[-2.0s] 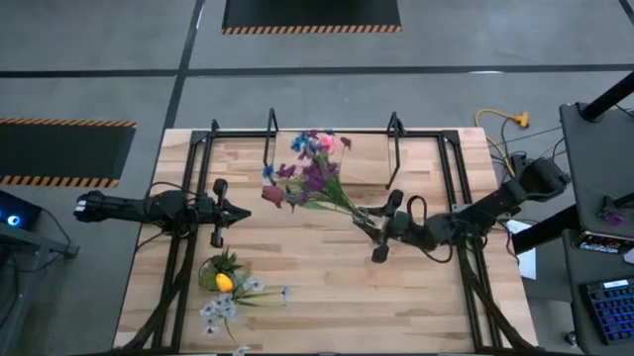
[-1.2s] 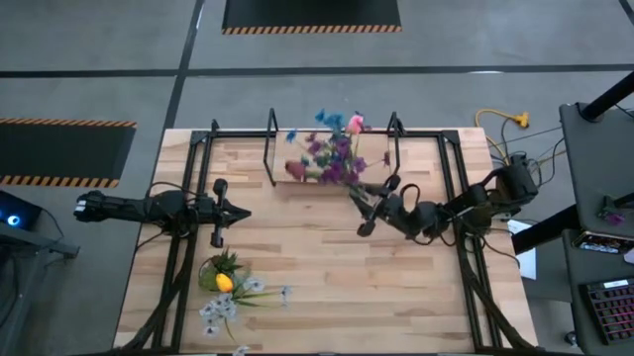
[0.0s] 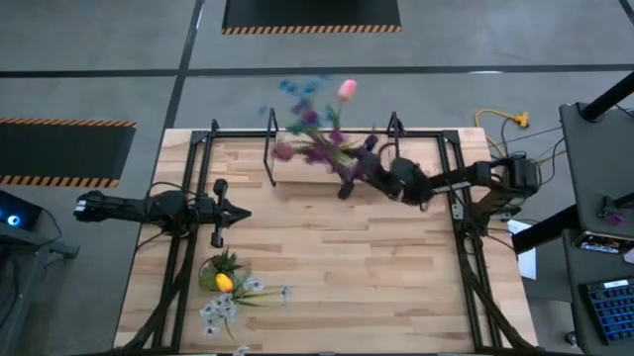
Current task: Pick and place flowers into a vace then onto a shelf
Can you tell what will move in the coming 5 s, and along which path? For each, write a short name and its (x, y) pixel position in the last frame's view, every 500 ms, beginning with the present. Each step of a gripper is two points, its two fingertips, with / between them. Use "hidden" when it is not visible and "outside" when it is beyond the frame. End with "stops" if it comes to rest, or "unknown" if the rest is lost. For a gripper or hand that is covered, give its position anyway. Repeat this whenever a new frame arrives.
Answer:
glass vase with purple, blue and pink flowers: (317, 131) (302, 127) (309, 135) (315, 138) (319, 136) (315, 135) (315, 133) (327, 139) (341, 146) stops
robot's right gripper: (329, 155)/(333, 147) (316, 154)/(321, 147) (328, 163)/(333, 157) (340, 168)/(345, 162) (344, 160)/(350, 155) (336, 161)/(342, 156) (335, 161)/(341, 156) (334, 164)/(341, 157) (335, 165)/(343, 157) (340, 167)/(352, 156) (339, 163)/(349, 154)

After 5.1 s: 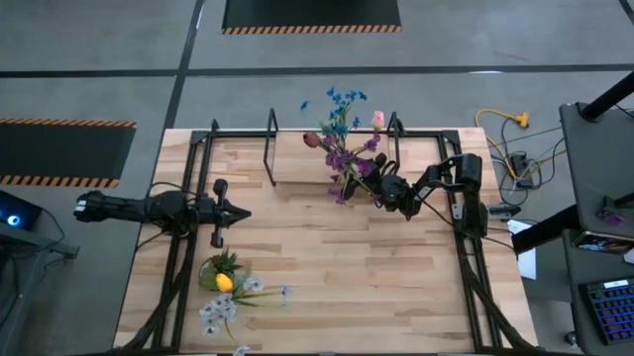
glass vase with purple, blue and pink flowers: (345, 146) (348, 144) (362, 139) (366, 138) (363, 140) (366, 144) (371, 146) (371, 147) (369, 149) (366, 149) (362, 148)
robot's right gripper: (340, 162)/(349, 155) (346, 159)/(352, 154) (358, 154)/(365, 151) (360, 154)/(368, 151) (354, 162)/(367, 155) (362, 165)/(378, 155) (365, 170)/(381, 158) (363, 177)/(378, 165) (361, 180)/(376, 169) (359, 185)/(372, 173) (357, 188)/(369, 174)

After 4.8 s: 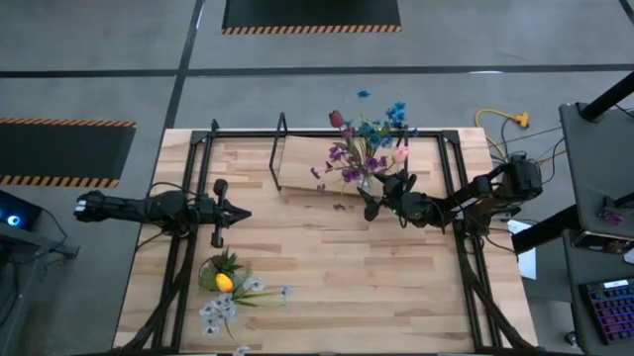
robot's right gripper: (358, 186)/(371, 173) (355, 189)/(367, 173) (356, 184)/(368, 170) (356, 184)/(368, 170) (356, 181)/(368, 167) (358, 179)/(369, 164) (364, 175)/(376, 159) (372, 179)/(383, 162) (379, 198)/(385, 178) (387, 237)/(383, 216) (393, 228)/(392, 225)

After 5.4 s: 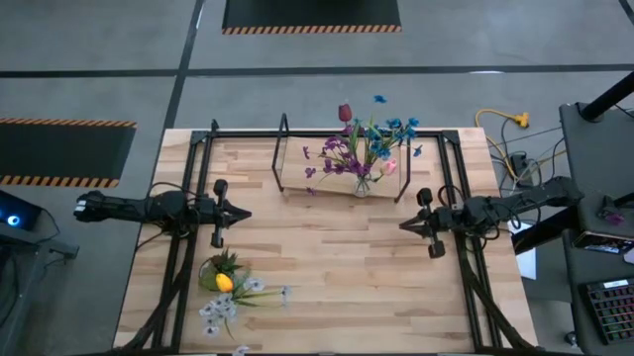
robot's left gripper: (251, 215)/(251, 215) (250, 208)/(249, 212) (241, 193)/(239, 210) (241, 204)/(231, 225) (283, 213)/(278, 233) (289, 248)/(288, 271) (260, 286)/(259, 310) (220, 328)/(217, 354) (200, 339)/outside (204, 354)/outside (210, 333)/(213, 351)

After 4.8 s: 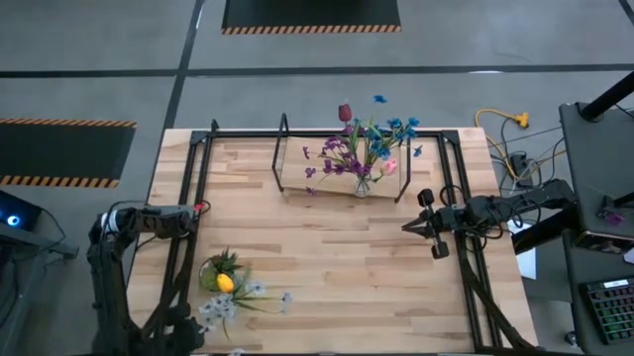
vase with white flowers and yellow tulip: (235, 304) (235, 304) (235, 304) (235, 304) (235, 304) (235, 300) (236, 301) (235, 307) (243, 303) (284, 281) (314, 239)
robot's left gripper: (210, 342)/outside (217, 318)/(220, 336) (220, 311)/(222, 326) (219, 304)/(221, 317) (224, 298)/(229, 316) (231, 291)/(236, 311) (233, 292)/(236, 304) (232, 295)/(235, 306) (245, 288)/(249, 301) (276, 252)/(282, 263) (296, 211)/(304, 222)

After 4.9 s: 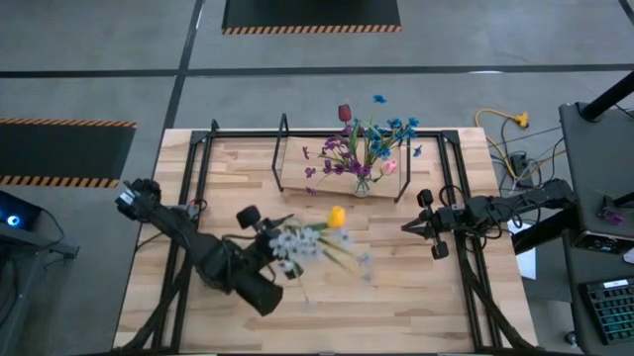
vase with white flowers and yellow tulip: (312, 245) (323, 216) (328, 173) (318, 115) (301, 117) (303, 125) (305, 132) (309, 133) (311, 133) (318, 135) (323, 138)
robot's left gripper: (292, 218)/(300, 229) (323, 192)/(331, 204) (309, 149)/(319, 160) (287, 112)/(298, 119) (287, 122)/(296, 127) (290, 138)/(299, 143) (299, 149)/(307, 153) (298, 150)/(306, 155) (298, 151)/(306, 156) (305, 148)/(314, 153) (308, 155)/(316, 160)

